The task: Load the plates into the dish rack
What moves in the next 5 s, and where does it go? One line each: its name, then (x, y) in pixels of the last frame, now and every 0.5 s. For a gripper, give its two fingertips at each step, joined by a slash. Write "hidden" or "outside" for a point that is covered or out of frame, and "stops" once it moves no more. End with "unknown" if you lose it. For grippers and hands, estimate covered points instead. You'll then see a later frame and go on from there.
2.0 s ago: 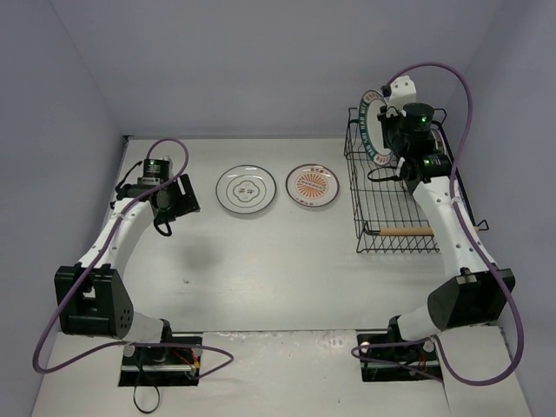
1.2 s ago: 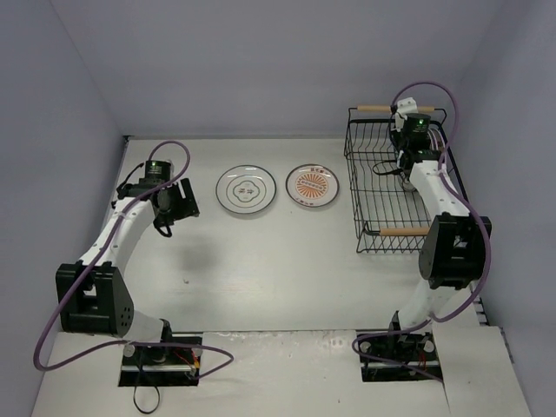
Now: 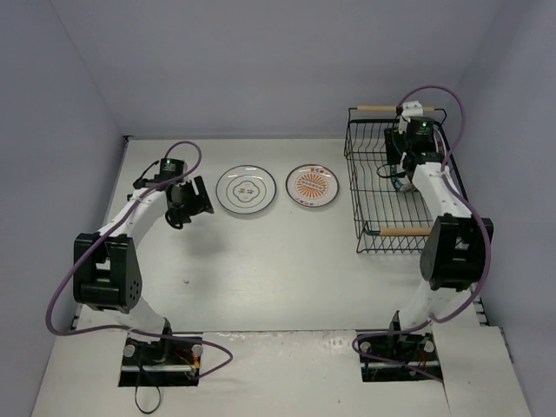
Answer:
white plate with thin dark rim and flower outline: (246, 189) (247, 190) (250, 192) (254, 190) (265, 171) (273, 169) (304, 162) (377, 143) (388, 151) (391, 156) (394, 159)
robot's left gripper: (190, 220)/(212, 211) (203, 215)/(222, 204) (220, 199)/(225, 195) (225, 193)/(227, 191) (233, 170)/(235, 168) (237, 170)/(239, 168) (215, 192)/(232, 185) (188, 215)/(211, 209) (189, 217)/(212, 211) (193, 218)/(216, 213) (199, 218)/(221, 213)
robot's right gripper: (395, 152)/(420, 148) (390, 134)/(421, 132) (373, 158)/(401, 157) (355, 160)/(381, 158) (305, 165)/(324, 163) (293, 165)/(295, 165) (329, 147)/(333, 147) (404, 132)/(409, 131) (400, 145)/(404, 144) (404, 145)/(408, 144) (400, 151)/(408, 149)

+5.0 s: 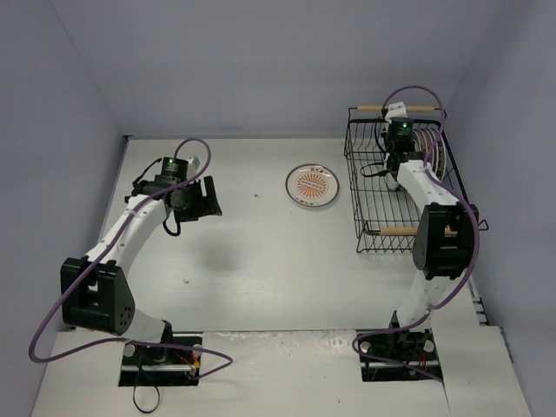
plate with orange sunburst pattern: (312, 185) (312, 185) (312, 185) (310, 187) (302, 196) (288, 191) (279, 172) (291, 161) (344, 143) (386, 146) (383, 156)
robot's left gripper: (198, 218)/(220, 213) (221, 208)/(242, 202) (259, 201)/(277, 192) (286, 195)/(296, 187) (288, 197)/(291, 196) (249, 194)/(251, 192) (249, 177)/(250, 176) (243, 184)/(251, 177) (194, 199)/(218, 194) (178, 207)/(204, 203) (177, 211)/(203, 208)
robot's right gripper: (401, 150)/(408, 149) (389, 146)/(415, 141) (388, 131)/(421, 131) (368, 169)/(397, 170) (359, 173)/(386, 172) (321, 172)/(343, 170) (296, 174)/(312, 174) (299, 169)/(302, 169) (371, 131)/(375, 130) (399, 142)/(403, 141) (393, 155)/(397, 154)

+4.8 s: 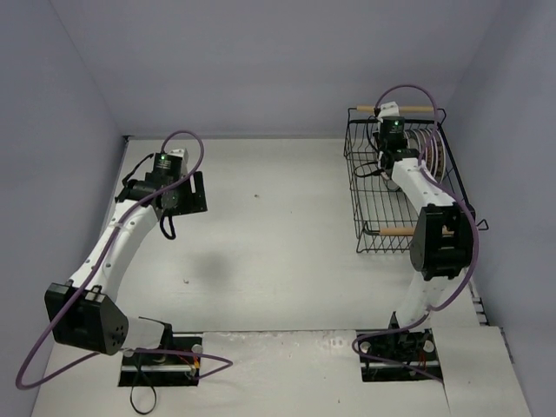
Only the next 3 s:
robot's left gripper: (177, 211)/(203, 207) (175, 214)/(202, 210) (169, 211)/(196, 207) (161, 208)/(191, 205) (133, 220)/(165, 214) (127, 227)/(160, 220) (121, 228)/(155, 220)
robot's right gripper: (394, 151)/(398, 150) (387, 159)/(399, 158) (387, 135)/(419, 132) (412, 132)/(458, 135) (413, 174)/(459, 179) (410, 180)/(456, 183) (415, 180)/(462, 184)

